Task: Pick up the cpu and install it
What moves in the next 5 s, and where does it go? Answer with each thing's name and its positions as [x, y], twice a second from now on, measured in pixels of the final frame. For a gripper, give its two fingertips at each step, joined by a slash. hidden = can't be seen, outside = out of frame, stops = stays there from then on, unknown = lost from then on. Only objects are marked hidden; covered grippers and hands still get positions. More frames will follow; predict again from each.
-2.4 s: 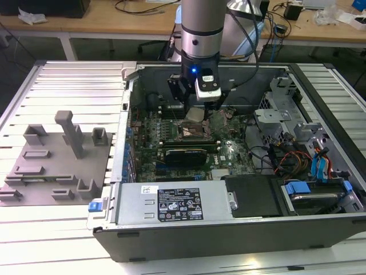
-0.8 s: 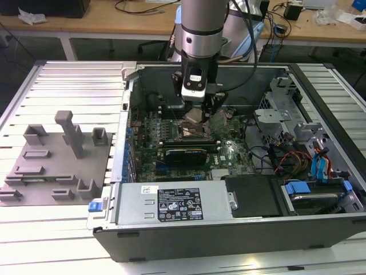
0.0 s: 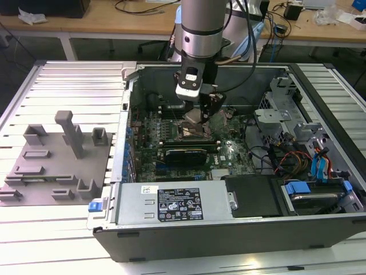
silver square CPU: [194, 116] [194, 117] [194, 117] [194, 117] [194, 118] [194, 118] [194, 119] [193, 121] [193, 123] stops
gripper: [203, 122]/[190, 113] [202, 123]/[191, 113] [201, 124]/[192, 113] [200, 125]/[192, 114] [198, 126]/[193, 114] [197, 126]/[193, 114] [197, 128]/[193, 116] [197, 130]/[193, 118] stops

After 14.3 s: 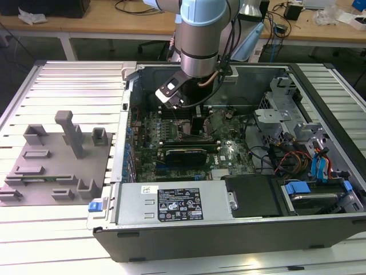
gripper: [195, 134]/[192, 121] [194, 131]/[193, 125] [194, 129]/[193, 127] [193, 128]/[193, 128] [193, 128]/[193, 128] [193, 129]/[193, 129] [193, 129]/[193, 129] [193, 128]/[193, 128] [193, 126]/[193, 126] [194, 121]/[194, 121] [194, 116]/[194, 116]

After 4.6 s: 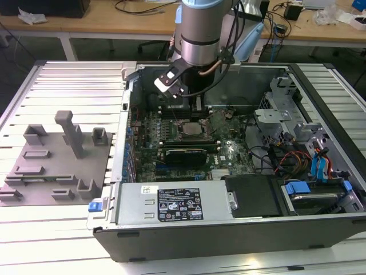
gripper: [194, 120]/[194, 120] [195, 116]/[194, 116] [195, 116]/[194, 116] [195, 116]/[195, 116] [195, 116]/[195, 116] [195, 113]/[195, 113] [195, 112]/[195, 112] [196, 112]/[196, 111] [200, 112]/[200, 111] [211, 111]/[211, 111] [221, 111]/[221, 111]

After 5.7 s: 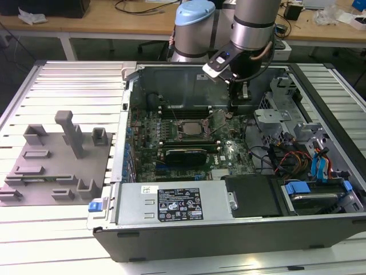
hinged metal CPU socket cover: [216, 121] [216, 121] [216, 121] [216, 121] [216, 121] [216, 121] [216, 121] [214, 121] [212, 121] [210, 120] [207, 119]
gripper: [232, 111]/[232, 111] [232, 112]/[232, 111] [234, 114]/[234, 114] [233, 117]/[233, 117] [232, 117]/[232, 117] [230, 117]/[230, 117] [229, 117]/[229, 117] [228, 117]/[228, 117] [226, 117]/[225, 117] [222, 117]/[222, 117] [214, 117]/[214, 117]

